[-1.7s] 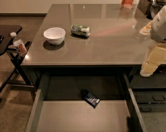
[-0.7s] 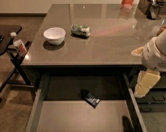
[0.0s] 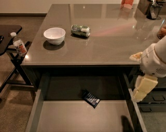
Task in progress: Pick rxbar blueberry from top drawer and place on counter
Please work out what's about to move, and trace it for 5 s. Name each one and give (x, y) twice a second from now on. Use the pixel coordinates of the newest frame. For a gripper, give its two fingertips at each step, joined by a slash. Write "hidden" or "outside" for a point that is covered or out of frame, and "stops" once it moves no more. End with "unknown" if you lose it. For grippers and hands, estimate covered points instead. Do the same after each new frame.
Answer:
robot gripper with yellow fingers: (135, 100)/(130, 58) (124, 107)/(125, 67) (118, 110)/(122, 71) (113, 110)/(120, 73) (109, 110)/(118, 75) (104, 112)/(114, 78) (99, 113)/(109, 82) (95, 114)/(105, 84) (91, 114)/(102, 85) (87, 114)/(100, 85) (86, 114)/(99, 86)

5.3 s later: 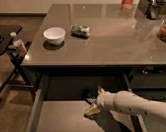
dark blue rxbar blueberry bar: (91, 99) (91, 99) (91, 99) (89, 99) (92, 95) (92, 95) (92, 95) (91, 100) stops
grey top drawer: (86, 110) (86, 110) (86, 110) (86, 106) (86, 101) stops
robot gripper with yellow fingers: (85, 114)/(99, 86) (85, 113)/(97, 88) (85, 111)/(93, 93) (86, 105)/(91, 95) (90, 99)/(92, 93) (90, 97)/(92, 92) (90, 92)/(91, 90) (91, 84)/(91, 81) (91, 78)/(92, 76) (89, 86)/(92, 77) (86, 93)/(92, 79)

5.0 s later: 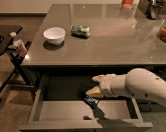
robot gripper with yellow fingers: (86, 93)/(92, 79) (85, 99)/(96, 80) (84, 105)/(99, 82) (83, 110)/(102, 83) (81, 110)/(102, 85) (82, 110)/(101, 85) (82, 111)/(99, 86) (83, 108)/(97, 88) (84, 105)/(93, 90) (84, 102)/(91, 92) (85, 101)/(91, 93)

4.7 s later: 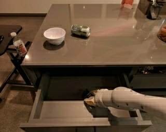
dark blue rxbar blueberry bar: (91, 98) (91, 98) (90, 96) (91, 89) (96, 78) (101, 68) (105, 59) (104, 50) (102, 44) (100, 41) (97, 37)
robot gripper with yellow fingers: (85, 100)/(91, 92) (85, 101)/(91, 93) (84, 99)/(90, 90) (85, 92)/(90, 82) (89, 82)/(94, 70) (94, 73)/(99, 61) (98, 64)/(104, 52) (98, 55)/(103, 43) (96, 48)/(101, 37) (94, 43)/(99, 34) (92, 39)/(97, 31)

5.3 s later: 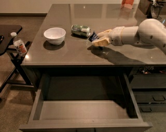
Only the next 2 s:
dark blue rxbar blueberry bar: (97, 40) (97, 40) (98, 38) (95, 44) (95, 45)
robot gripper with yellow fingers: (92, 43)/(97, 35) (92, 43)/(97, 35) (94, 40)/(98, 33) (93, 44)/(101, 31) (92, 49)/(107, 27)

